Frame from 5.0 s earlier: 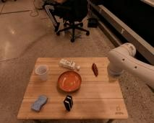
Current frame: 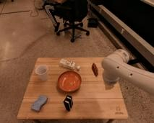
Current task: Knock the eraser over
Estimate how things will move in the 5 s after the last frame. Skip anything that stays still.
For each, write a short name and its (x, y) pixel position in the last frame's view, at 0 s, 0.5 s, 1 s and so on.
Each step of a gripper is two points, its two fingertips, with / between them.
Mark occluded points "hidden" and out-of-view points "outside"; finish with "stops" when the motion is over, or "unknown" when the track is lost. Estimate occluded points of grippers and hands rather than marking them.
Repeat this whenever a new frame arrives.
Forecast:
robot's right gripper: (108, 91)/(104, 82) (101, 92)/(98, 82) (107, 94)/(103, 84) (100, 95)/(96, 85) (100, 97)/(96, 87) (98, 98)/(94, 88) (97, 98)/(92, 88) (92, 99)/(87, 90) (92, 100)/(87, 91) (90, 101)/(84, 92) (85, 102)/(79, 92)

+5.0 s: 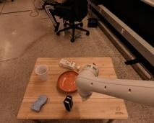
robot's right gripper: (85, 102)/(79, 92) (82, 102)/(77, 93) (83, 103)/(77, 94) (80, 104)/(75, 94) (77, 104)/(72, 95) (78, 105)/(73, 95) (78, 104)/(73, 95) (76, 104)/(71, 95) (77, 104)/(71, 95) (78, 103)/(72, 94) (79, 103)/(73, 94)

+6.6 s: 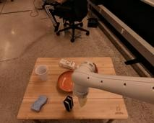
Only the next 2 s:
black eraser with white stripes: (68, 104) (68, 104) (67, 104) (66, 106) (65, 108)
robot's right gripper: (83, 108)/(72, 93) (81, 114)/(69, 97) (80, 113)/(68, 96) (80, 115)/(68, 98) (80, 122)/(67, 103)

